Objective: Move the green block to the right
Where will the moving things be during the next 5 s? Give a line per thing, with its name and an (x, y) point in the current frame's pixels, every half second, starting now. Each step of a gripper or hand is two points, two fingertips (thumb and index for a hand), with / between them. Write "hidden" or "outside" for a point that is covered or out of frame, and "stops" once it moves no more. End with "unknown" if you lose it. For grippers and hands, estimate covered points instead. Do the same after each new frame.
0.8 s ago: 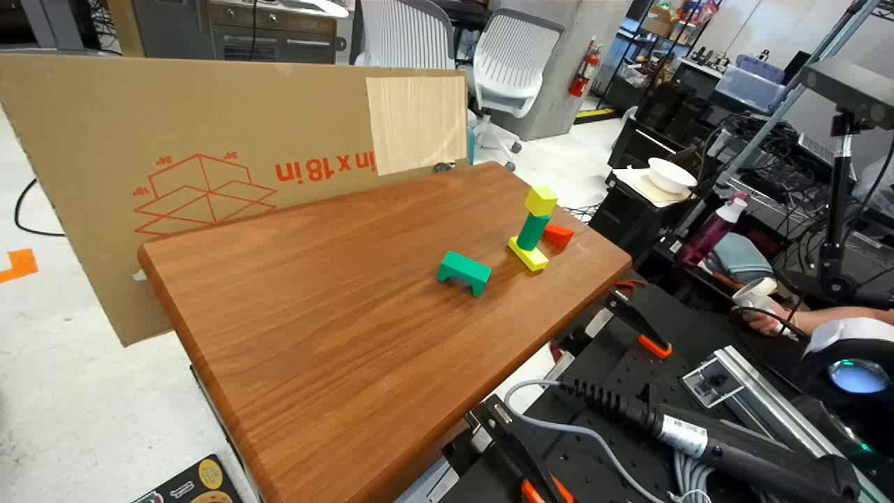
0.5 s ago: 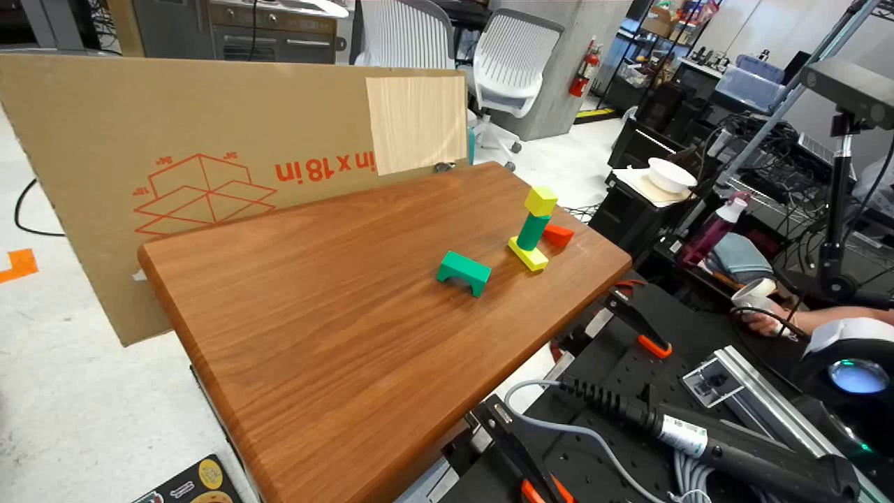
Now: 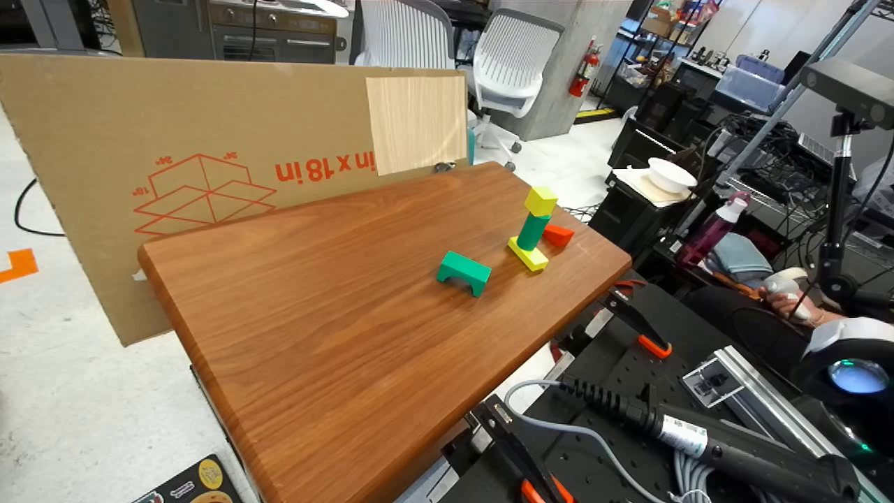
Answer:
green arch block: (464, 272) (464, 272) (464, 272) (464, 272) (464, 272) (464, 272) (464, 272) (464, 272) (464, 272) (464, 272) (466, 252)
white VR controller: (789, 292) hidden hidden hidden hidden (846, 276) (807, 288) (793, 300) (783, 310) (801, 310) (792, 290)
human hand: (785, 292)/(768, 298) outside outside (880, 279)/(866, 289) (862, 274)/(833, 282) (827, 273)/(793, 282) (787, 280)/(766, 292) (774, 287)/(752, 305) (764, 294)/(742, 316) (775, 297)/(756, 321) (770, 279)/(750, 300)
gripper: outside outside outside (639, 11)/outside (549, 115)/(469, 127) (536, 155)/(476, 180) (490, 180)/(436, 204) (475, 213)/(435, 246) (474, 234)/(442, 271) (464, 249)/(433, 286) (460, 266)/(445, 285)

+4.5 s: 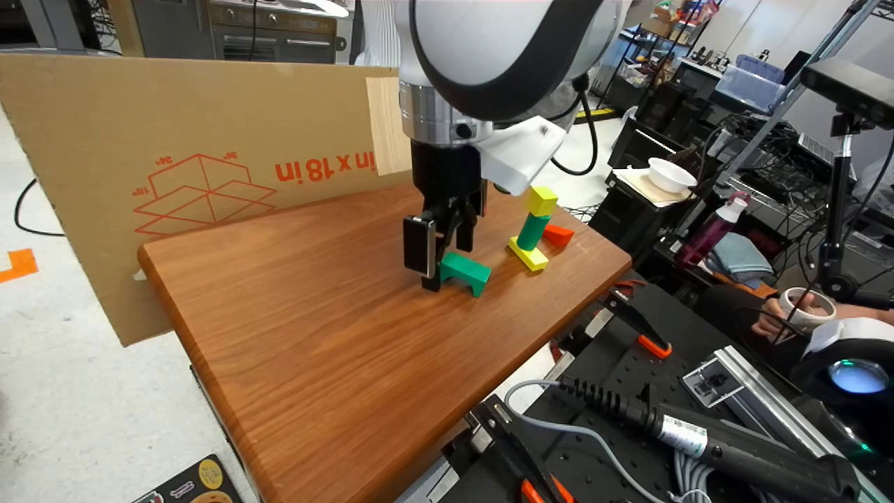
green arch block: (464, 272) (466, 251) (469, 229) (471, 208) (470, 200) (470, 193) (474, 188) (488, 195) (492, 207) stops
white VR controller: (802, 310) (791, 289) (780, 267) (769, 247) (758, 242) (748, 237) (739, 233) (731, 238) (735, 242) (801, 214) (872, 194)
human hand: (775, 298)/(757, 321) (769, 278)/(750, 298) (763, 258)/(743, 275) (757, 239)/(736, 253) (752, 239)/(732, 253) (747, 239)/(729, 253) (742, 239)/(725, 253) (734, 242)/(717, 257) (737, 241)/(718, 259) (796, 196)/(773, 217) (858, 179)/(828, 205)
gripper: (463, 249)/(433, 287) (461, 266)/(447, 283) (468, 234)/(455, 246) (475, 196)/(457, 200) (478, 175)/(457, 174) (480, 184)/(459, 178) (489, 185)/(470, 178) (504, 194)/(486, 187) (507, 205)/(490, 198) (516, 191)/(478, 175) (519, 100)/(461, 84)

